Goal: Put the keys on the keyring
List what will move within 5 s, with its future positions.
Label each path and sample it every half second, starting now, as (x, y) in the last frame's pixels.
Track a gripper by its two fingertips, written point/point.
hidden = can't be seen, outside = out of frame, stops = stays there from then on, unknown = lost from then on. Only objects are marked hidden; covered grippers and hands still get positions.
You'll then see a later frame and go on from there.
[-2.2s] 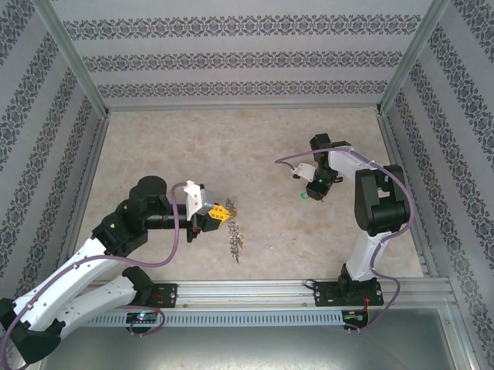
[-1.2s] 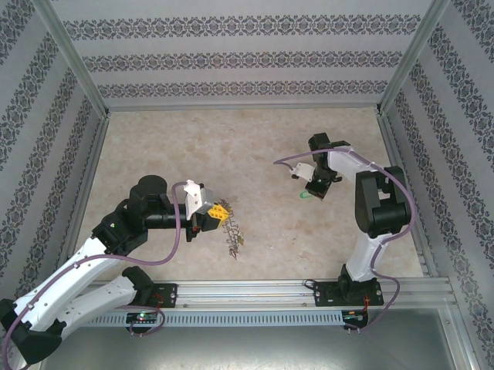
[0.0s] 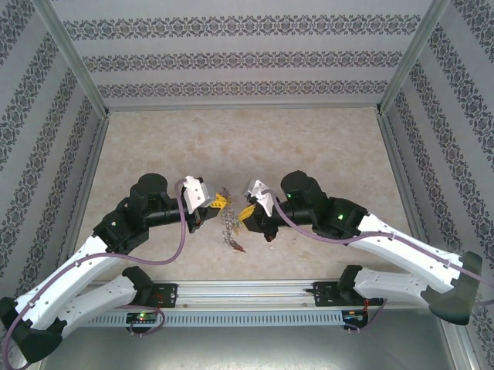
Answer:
key with green tag: (239, 221) (233, 210) (229, 210) (232, 212) (231, 212) (225, 207) stops
robot's right gripper: (239, 220)/(239, 219) (234, 205)/(235, 205) (231, 204)/(231, 203) (232, 205)/(232, 204) (232, 206)/(232, 205) (230, 204)/(230, 204) (230, 201)/(230, 201) (231, 211)/(231, 210) (230, 208)/(230, 208) stops

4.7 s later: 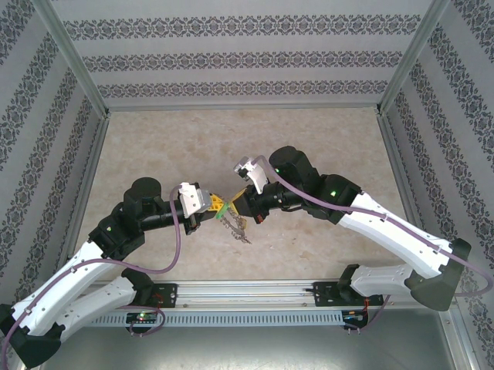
key with green tag: (223, 210) (224, 210) (223, 210) (223, 212) (222, 213) (221, 214) (221, 214) (221, 217) (220, 217) stops
robot's right gripper: (231, 205)/(231, 204) (230, 206)/(230, 205) (231, 205)/(231, 205) (230, 206)/(231, 206) (230, 207)/(230, 207) (229, 207)/(229, 207) (229, 206)/(229, 206) (228, 206)/(232, 201) (237, 209)/(243, 198) (231, 223)/(233, 209) (226, 215)/(227, 206)

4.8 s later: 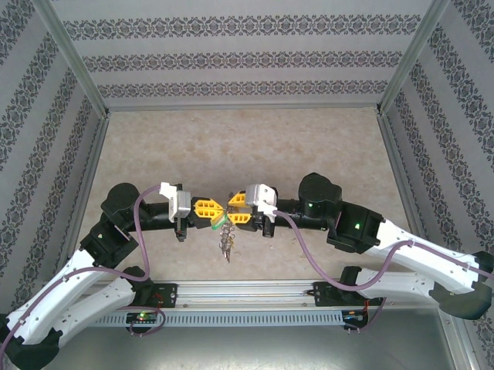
robot's left gripper: (224, 211)/(224, 212) (224, 211)/(224, 211) (224, 210)/(224, 211) (224, 208)/(224, 209) (225, 208)/(225, 209) (219, 196)/(221, 206) (218, 202)/(219, 211) (221, 203)/(221, 211) (222, 208)/(222, 209) (221, 208)/(221, 209) (222, 202)/(222, 202)
robot's right gripper: (228, 216)/(229, 205) (226, 215)/(227, 207) (227, 216)/(228, 206) (229, 215)/(230, 208) (228, 212)/(228, 210) (230, 209)/(230, 208) (231, 205)/(231, 204) (228, 209)/(228, 208) (228, 210)/(228, 209) (235, 216)/(238, 197) (230, 218)/(234, 202)

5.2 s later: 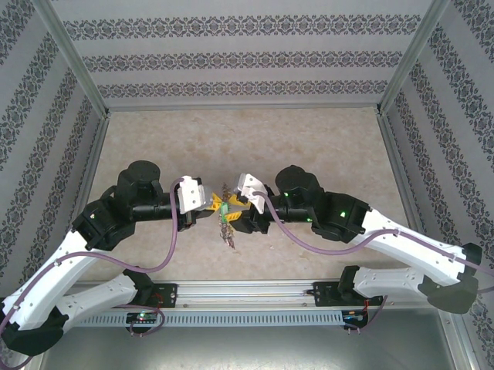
key with green tag: (224, 211) (223, 212) (225, 212) (225, 206) (228, 202) (229, 201) (230, 200) (227, 205) (225, 215) (225, 224) (226, 223)
robot's right gripper: (226, 217)/(230, 203) (225, 213)/(227, 208) (232, 216)/(240, 194) (219, 209)/(222, 201) (224, 208)/(227, 200) (228, 206)/(228, 205) (233, 202)/(234, 200) (227, 206)/(228, 203) (243, 214)/(248, 199) (229, 214)/(231, 202) (227, 211)/(228, 204)

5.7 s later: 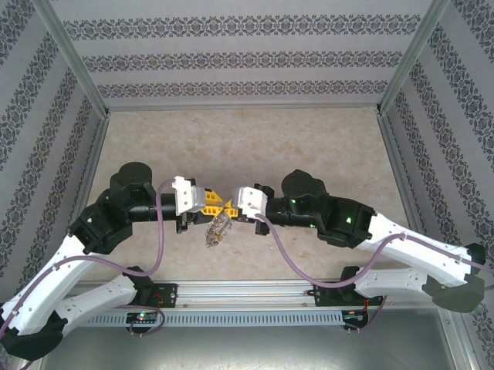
large metal keyring with small rings: (220, 223) (224, 219) (227, 218) (226, 223) (227, 221) (228, 219) (226, 216) (226, 215) (228, 215) (229, 216) (225, 218)
robot's right gripper: (226, 209)/(226, 209) (227, 210)/(227, 210) (228, 216)/(229, 209) (230, 210)/(230, 209) (229, 208)/(229, 207) (230, 210)/(230, 207) (231, 207)/(231, 206) (230, 207)/(230, 207) (234, 216)/(234, 207) (238, 208)/(240, 196) (229, 211)/(230, 203)

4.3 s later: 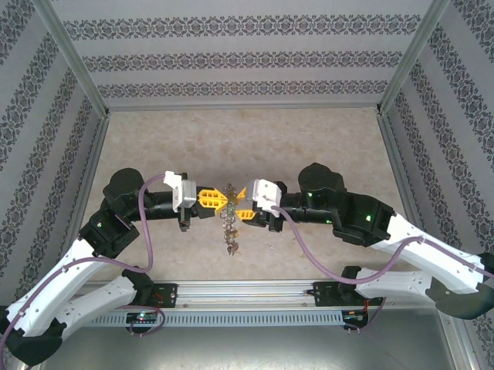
robot's right gripper: (236, 212)/(238, 199) (233, 210)/(234, 200) (228, 205)/(228, 204) (231, 200)/(232, 199) (231, 204)/(231, 203) (230, 205)/(230, 204) (232, 210)/(232, 205) (231, 208)/(231, 204) stops

